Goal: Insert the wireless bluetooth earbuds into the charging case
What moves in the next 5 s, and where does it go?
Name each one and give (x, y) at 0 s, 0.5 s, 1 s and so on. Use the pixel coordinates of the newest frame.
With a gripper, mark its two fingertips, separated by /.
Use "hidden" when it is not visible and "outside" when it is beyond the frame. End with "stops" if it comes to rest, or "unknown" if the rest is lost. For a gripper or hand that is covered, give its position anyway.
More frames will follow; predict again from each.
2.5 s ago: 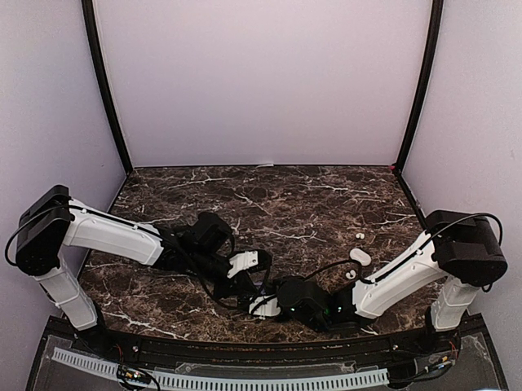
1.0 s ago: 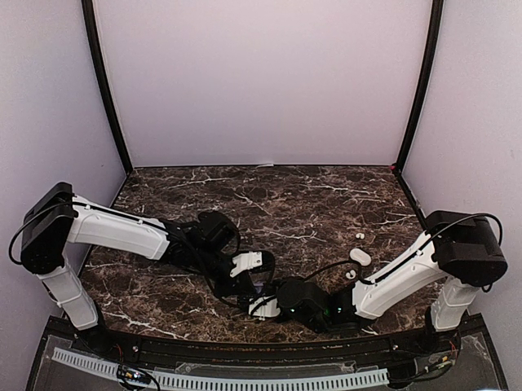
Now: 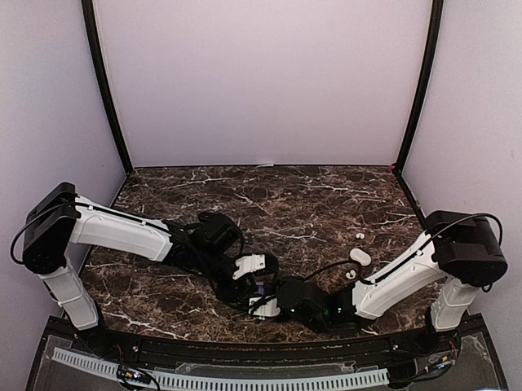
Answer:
purple charging case: (255, 288) (255, 288) (255, 288) (253, 279) (251, 274) (251, 271) (250, 268) (245, 266) (241, 264) stops
robot's left gripper: (256, 290)/(256, 302) (246, 272)/(248, 288) (211, 253)/(219, 271) (198, 244)/(217, 259) (222, 272)/(230, 290) (225, 271)/(231, 293) (226, 272)/(229, 295) (234, 272)/(235, 291) (239, 274)/(240, 285) stops
robot's right gripper: (265, 285)/(265, 285) (264, 284)/(264, 284) (264, 283)/(264, 283) (262, 276)/(262, 276) (262, 271)/(262, 271) (262, 264)/(263, 264) (262, 264)/(262, 263) (258, 262)/(258, 261) (253, 261)/(253, 260) stops

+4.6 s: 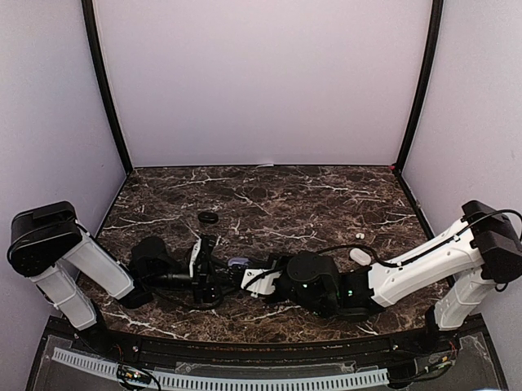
robot's right gripper: (250, 262)/(250, 261) (248, 263)/(249, 260) (248, 266)/(252, 255) (268, 239)/(273, 229) (268, 260)/(268, 260) (252, 270)/(252, 270) (248, 260)/(248, 259) (252, 255)/(252, 255) (248, 271)/(248, 271) (244, 269)/(244, 269) (248, 254)/(248, 254)

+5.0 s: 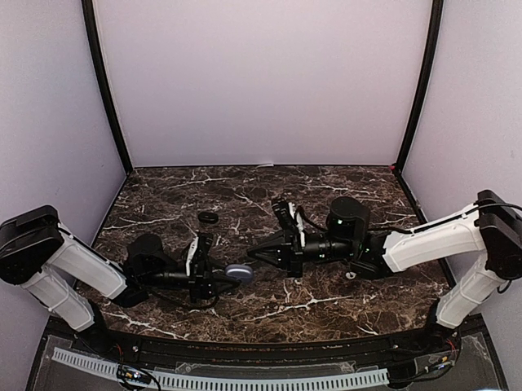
purple charging case: (238, 273) (216, 238) (192, 223) (199, 227) stops
robot's left gripper: (237, 273)/(238, 281) (213, 243)/(217, 245) (190, 228)/(194, 226) (197, 232)/(201, 229) (193, 231)/(206, 222) (170, 229)/(190, 220) (153, 220)/(175, 211) (173, 222)/(186, 219) (181, 225)/(191, 230) stops
robot's right gripper: (249, 253)/(249, 253) (282, 229)/(282, 229) (300, 223)/(300, 223) (309, 229)/(309, 229) (309, 226)/(310, 225) (312, 227)/(314, 225) (339, 215)/(353, 213) (350, 242)/(372, 243) (349, 251)/(366, 250) (350, 255)/(362, 253) (348, 257)/(362, 255)

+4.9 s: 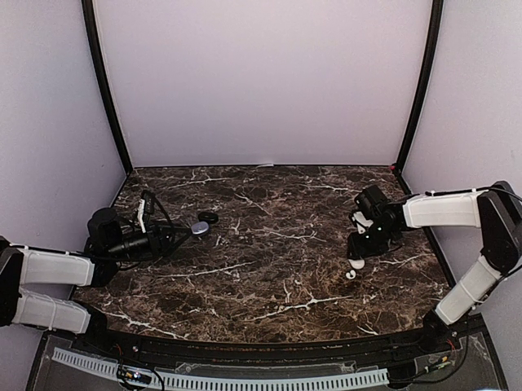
white charging case: (356, 261) (353, 258) (331, 257) (283, 264) (269, 269) (261, 261) (254, 255) (248, 259) (244, 265) (248, 269) (251, 272)
robot's left gripper: (181, 226)/(190, 232) (178, 223)/(188, 230) (157, 221)/(174, 224) (181, 237)/(191, 240) (213, 242)/(218, 246) (219, 254)/(224, 256) (228, 263)/(231, 265) (238, 263)/(241, 264) (242, 264)/(245, 263) (242, 268)/(244, 268) (242, 267)/(243, 269)
robot's right gripper: (348, 255)/(362, 253) (346, 256)/(357, 254) (324, 252)/(335, 248) (273, 268)/(282, 260) (267, 278)/(273, 266) (257, 265)/(263, 253) (251, 262)/(257, 249) (247, 267)/(253, 254) (244, 273)/(249, 259) (243, 284)/(252, 258) (255, 261)/(261, 244)

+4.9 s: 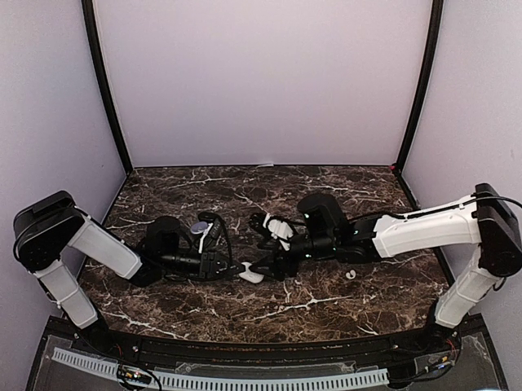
white charging case: (250, 273) (251, 271) (251, 272) (250, 272) (250, 273) (249, 271) (247, 267) (245, 263) (245, 264) (244, 269) (244, 273)
robot's left gripper: (242, 268)/(243, 269) (243, 266)/(242, 268) (242, 265)/(242, 268) (242, 265)/(241, 268) (242, 261)/(240, 271) (243, 268)/(241, 279) (245, 265)/(246, 276) (246, 267)/(247, 274) (247, 269)/(247, 273) (246, 272)/(246, 278) (243, 278)/(242, 284)
robot's right gripper: (251, 269)/(258, 248) (257, 271)/(258, 257) (256, 280)/(256, 271) (257, 280)/(256, 276) (257, 281)/(256, 276) (256, 279)/(256, 274) (253, 275)/(253, 270) (251, 274)/(251, 269) (251, 274)/(252, 269) (251, 272)/(251, 263) (258, 258)/(260, 252)

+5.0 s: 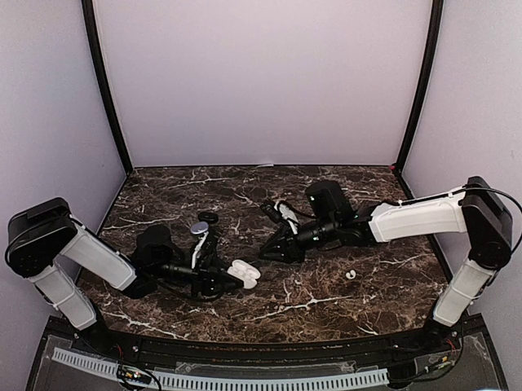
robot's right gripper: (259, 257)/(261, 251) (281, 239)/(286, 233) (347, 223)/(354, 222) (368, 225)/(373, 226) (360, 229)/(364, 229) (362, 228)/(366, 229) (361, 232)/(366, 233) (360, 235)/(366, 236) (360, 239)/(366, 240) (361, 243)/(367, 244) (359, 246)/(365, 247)

